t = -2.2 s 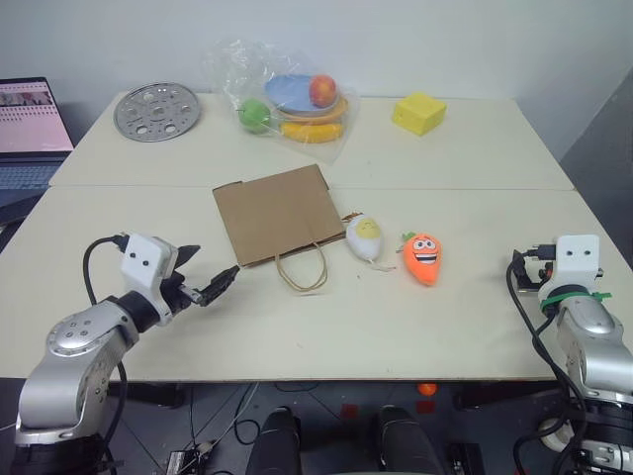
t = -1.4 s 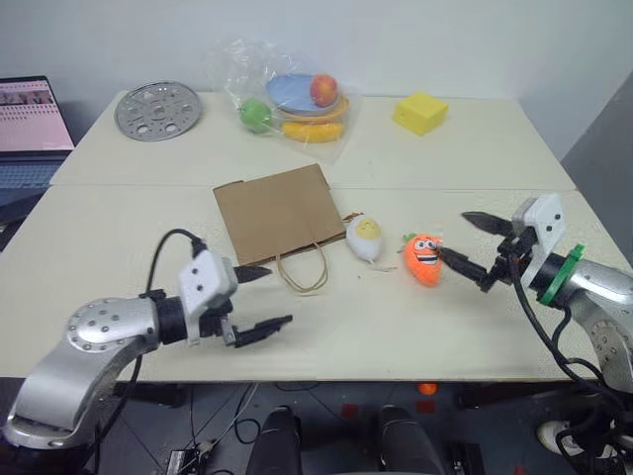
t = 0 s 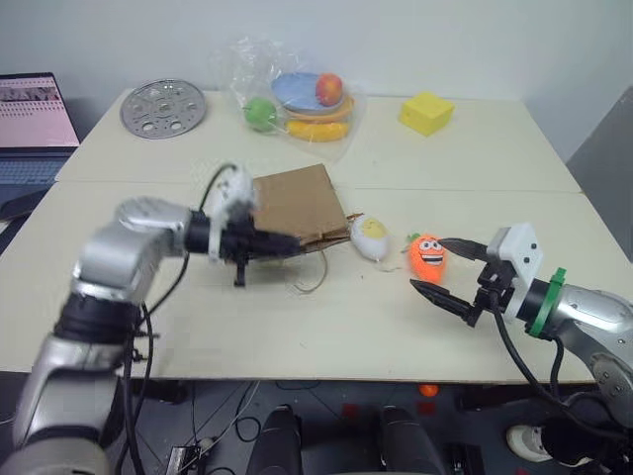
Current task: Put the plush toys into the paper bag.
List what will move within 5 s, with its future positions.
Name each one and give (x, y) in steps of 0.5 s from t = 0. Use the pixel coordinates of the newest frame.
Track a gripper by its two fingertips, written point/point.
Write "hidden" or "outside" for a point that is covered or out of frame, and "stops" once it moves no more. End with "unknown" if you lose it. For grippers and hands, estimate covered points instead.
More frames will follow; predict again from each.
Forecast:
brown paper bag: (287, 215) (282, 211) (280, 211) (272, 214) (267, 217) (268, 234) (262, 231) (256, 229) (253, 229) (269, 234) (279, 238)
white and yellow plush toy: (364, 237) (364, 237) (364, 237) (364, 235) (363, 235) hidden hidden (357, 235) (360, 235) (407, 207) (407, 202)
left gripper: (300, 240)/(301, 248) (299, 208)/(303, 214) (295, 186)/(297, 191) (283, 156)/(284, 160) (275, 128)/(276, 133) (270, 109)/(272, 114) (268, 115)/(270, 120) (266, 121)/(267, 126) (263, 123)/(265, 128) (296, 140)/(297, 145) (320, 151)/(321, 156)
right gripper: (437, 240)/(409, 281) (374, 234)/(351, 265) (315, 226)/(295, 244) (302, 217)/(280, 235) (298, 208)/(275, 229) (314, 194)/(285, 218) (362, 205)/(331, 227) (394, 217)/(362, 238) (370, 228)/(349, 245) (415, 203)/(407, 208) (412, 198)/(406, 203)

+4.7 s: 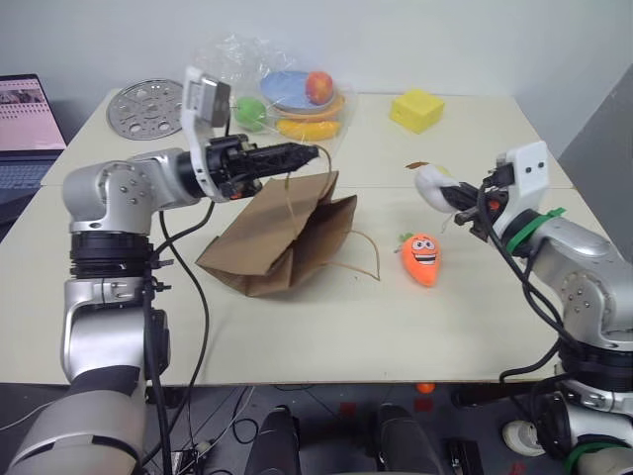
white and yellow plush toy: (438, 188) (386, 212) (334, 236) (306, 246) (297, 246) (289, 245) (288, 245) (288, 245) (288, 245) (288, 245) hidden
orange carrot plush toy: (422, 258) (422, 258) (422, 258) (422, 258) (422, 258) (422, 258) (422, 258) (418, 257) (419, 227) (360, 230) (334, 225)
left gripper: (318, 149)/(318, 154) (322, 152)/(323, 157) (327, 155)/(328, 160) (324, 128)/(325, 133) (315, 118)/(317, 122) (317, 129)/(318, 134) (318, 137)/(318, 142) (317, 143)/(318, 148) (315, 143)/(316, 148) (320, 140)/(321, 145) (322, 145)/(323, 150)
right gripper: (445, 185)/(439, 189) (390, 207)/(383, 212) (334, 228)/(328, 236) (314, 241)/(306, 248) (323, 215)/(311, 245) (427, 205)/(392, 225) (444, 245)/(408, 259) (434, 258)/(419, 265) (436, 227)/(428, 234) (378, 227)/(370, 236) (342, 217)/(335, 230)

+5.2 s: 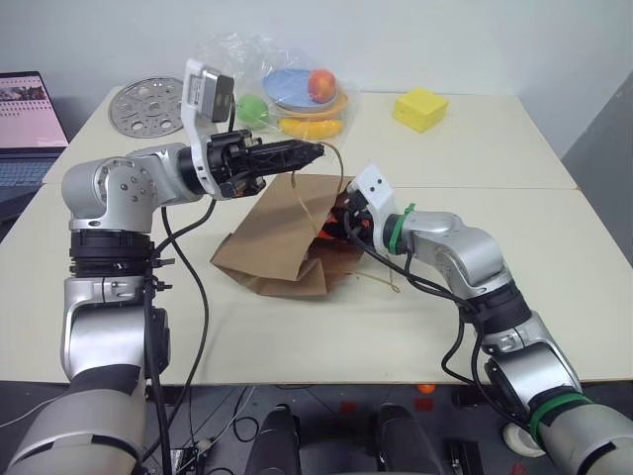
brown paper bag: (292, 238) (294, 239) (292, 239) (296, 234) (305, 226) (313, 233) (318, 240) (318, 240) (320, 240) (327, 236) (338, 203)
orange carrot plush toy: (323, 224) (322, 224) (318, 226) (322, 219) (329, 210) (336, 219) (339, 228) (339, 228) (339, 228) hidden hidden
left gripper: (323, 147)/(324, 152) (321, 150)/(322, 155) (319, 155)/(320, 160) (308, 148)/(309, 153) (298, 132)/(299, 137) (311, 128)/(312, 133) (298, 161)/(303, 174) (248, 215)/(265, 248) (259, 230)/(290, 261) (270, 234)/(290, 248) (289, 204)/(294, 207)
right gripper: (328, 213)/(321, 228) (376, 204)/(350, 234) (390, 248)/(362, 271) (374, 228)/(365, 237) (357, 184)/(354, 188) (358, 188)/(355, 192) (384, 188)/(376, 203) (418, 153)/(398, 195) (390, 152)/(386, 216) (382, 162)/(376, 227) (423, 140)/(411, 198)

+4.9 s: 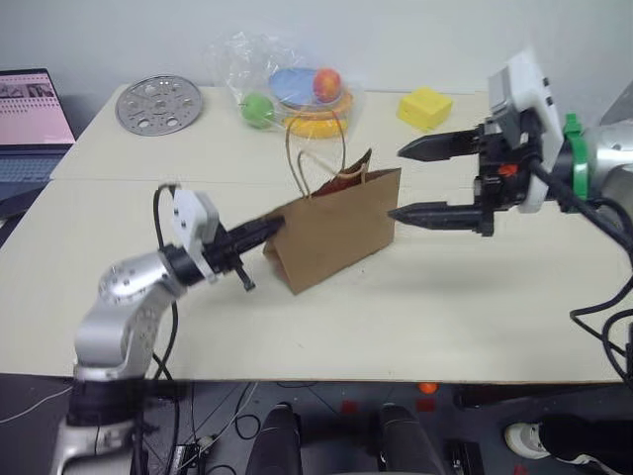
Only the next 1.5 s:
brown paper bag: (331, 223) (349, 220) (363, 242) (368, 250)
left gripper: (280, 218)/(285, 221) (286, 201)/(289, 215) (282, 198)/(282, 226) (251, 185)/(255, 225)
right gripper: (398, 153)/(387, 214) (439, 153)/(427, 209) (460, 170)/(447, 222) (483, 184)/(467, 230)

